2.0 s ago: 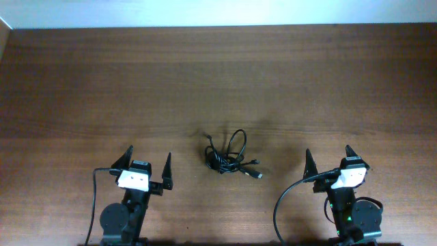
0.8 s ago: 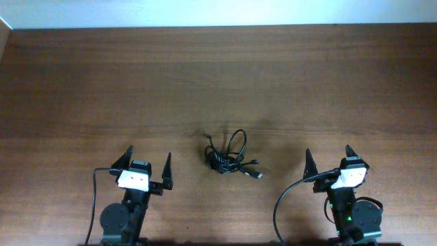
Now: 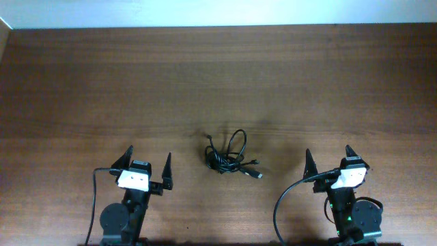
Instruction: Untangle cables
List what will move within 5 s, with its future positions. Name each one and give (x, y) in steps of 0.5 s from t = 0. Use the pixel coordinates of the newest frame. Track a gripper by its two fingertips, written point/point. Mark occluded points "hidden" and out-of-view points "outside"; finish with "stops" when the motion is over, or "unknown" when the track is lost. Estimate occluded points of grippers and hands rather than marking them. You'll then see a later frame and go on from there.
tangled black cables: (229, 156) (229, 156) (229, 156) (229, 156) (230, 156) (237, 153) (243, 151) (250, 148) (258, 146) (264, 143) (271, 158)
robot's left gripper: (134, 146)/(170, 153) (134, 146)/(170, 153) (135, 145)/(171, 154) (158, 136)/(190, 151) (196, 135)/(224, 150) (218, 141)/(214, 161) (221, 165)/(221, 166) (240, 159)/(240, 159) (250, 156)/(250, 156) (251, 154)/(251, 154) (266, 176)/(266, 176)
robot's right gripper: (309, 150)/(345, 146) (309, 150)/(345, 146) (309, 150)/(345, 146) (309, 150)/(345, 146) (309, 150)/(345, 146) (309, 150)/(345, 146) (309, 150)/(345, 146) (309, 150)/(345, 146) (309, 149)/(345, 146) (322, 154)/(360, 150) (314, 204)/(348, 186)

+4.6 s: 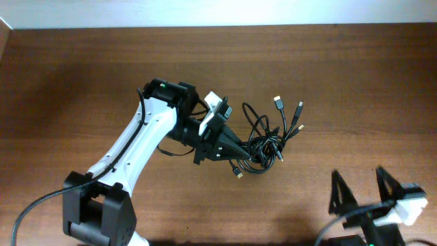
tangled black cables: (264, 141) (273, 162) (283, 182) (277, 180) (285, 184) (287, 187) (288, 190) (290, 197) (293, 205) (306, 160) (312, 140)
robot's left gripper: (251, 153)/(251, 154) (269, 183)/(268, 184) (264, 182)/(264, 182) (253, 178)/(252, 179) (265, 188)/(265, 188) (265, 211)/(264, 212) (262, 207)/(261, 208) (267, 198)/(267, 198) (271, 207)/(271, 208) (279, 170)/(279, 170) (283, 156)/(283, 157)
robot's right gripper: (334, 171)/(375, 167) (311, 207)/(345, 187) (313, 203)/(343, 185) (292, 177)/(311, 172) (287, 168)/(297, 165) (304, 145)/(321, 144) (297, 164)/(320, 161) (308, 162)/(308, 162) (315, 142)/(354, 140) (309, 165)/(346, 162) (308, 164)/(341, 170)

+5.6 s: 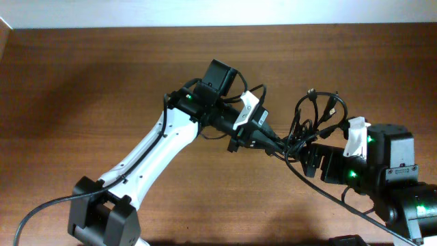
tangled black cables: (309, 127) (295, 116) (281, 104) (277, 98) (270, 92) (254, 86) (268, 100) (259, 105) (246, 106) (255, 124) (264, 130)
robot's left gripper: (284, 148)/(283, 149) (256, 119)/(256, 119) (256, 118)/(255, 119) (256, 116)/(256, 116) (256, 113)/(256, 114) (239, 101)/(239, 102) (257, 118)/(257, 119) (237, 104)/(236, 105) (227, 99)/(227, 100) (259, 128)/(259, 128) (254, 126)/(254, 126)
robot's right gripper: (300, 152)/(333, 157) (299, 142)/(332, 147) (278, 119)/(304, 125) (275, 119)/(301, 120) (277, 112)/(302, 115) (291, 114)/(318, 121) (269, 121)/(291, 109) (289, 116)/(317, 117) (293, 126)/(321, 131) (291, 152)/(321, 139) (296, 147)/(327, 137)

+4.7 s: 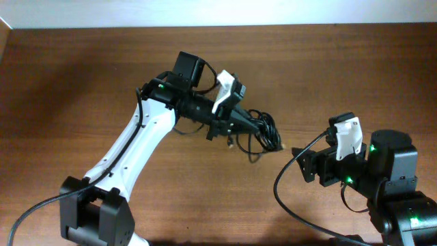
tangled black cables: (259, 133) (267, 128) (225, 140) (246, 169) (249, 168) (257, 134) (273, 126) (271, 120) (256, 123) (262, 140) (266, 147)
robot's left gripper: (259, 129)/(259, 129) (260, 128)/(259, 129) (228, 132)/(230, 142) (231, 148)/(252, 171) (226, 163)/(239, 175) (239, 137)/(239, 137) (250, 121)/(251, 121) (266, 132)/(267, 133) (234, 129)/(234, 130) (238, 141)/(238, 142) (243, 146)/(243, 147)
robot's right gripper: (294, 150)/(324, 139) (296, 144)/(328, 135) (297, 145)/(328, 136) (302, 147)/(335, 142) (304, 148)/(337, 144) (294, 156)/(324, 159) (280, 145)/(301, 139) (281, 136)/(302, 136) (286, 137)/(308, 133) (281, 161)/(294, 138) (279, 170)/(288, 147)

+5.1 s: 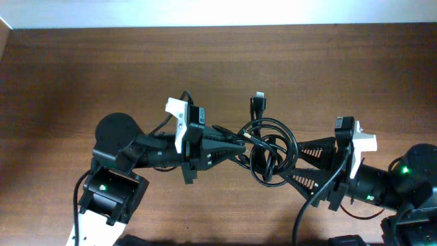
tangled black cables: (267, 148) (273, 146) (261, 138) (260, 138) (257, 124) (274, 125) (290, 126) (284, 141) (280, 151) (276, 161) (273, 169)
robot's left gripper: (243, 147)/(243, 148) (249, 145)/(249, 146) (241, 132)/(241, 133) (237, 130)/(237, 131) (235, 123)/(235, 123) (247, 119)/(260, 147) (225, 124)/(243, 156) (222, 106)/(245, 144) (241, 103)/(260, 143) (233, 94)/(256, 131) (199, 86)/(229, 113)
robot's right gripper: (280, 170)/(287, 148) (283, 161)/(283, 161) (292, 167)/(292, 167) (282, 164)/(296, 151) (279, 167)/(291, 150) (287, 155)/(287, 155) (292, 141)/(292, 141) (285, 155)/(285, 154) (281, 171)/(281, 171) (282, 192)/(282, 192) (280, 198)/(280, 197)

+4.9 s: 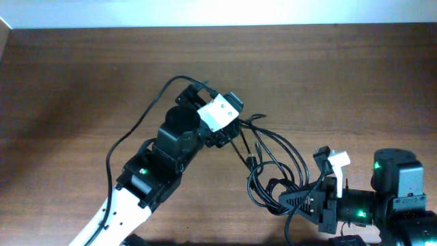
tangled black cables: (273, 169) (271, 167) (270, 166) (276, 157) (284, 145) (285, 117) (285, 99) (276, 110) (268, 138) (266, 145) (271, 155)
robot's left gripper: (206, 83)/(236, 112) (172, 94)/(205, 113) (157, 92)/(193, 108) (141, 108)/(175, 124) (220, 149)/(223, 188) (244, 117)/(247, 149) (266, 113)/(280, 121) (272, 113)/(273, 114) (250, 144)/(252, 145) (267, 154)/(269, 155) (262, 160)/(263, 161)
robot's right gripper: (280, 197)/(280, 197) (280, 194)/(280, 194) (280, 195)/(280, 195) (282, 193)/(282, 192) (283, 176)/(283, 176) (294, 126)/(294, 126) (284, 118)/(284, 118) (278, 129)/(287, 117) (284, 151)/(309, 145) (297, 149)/(326, 150) (292, 147)/(320, 144)

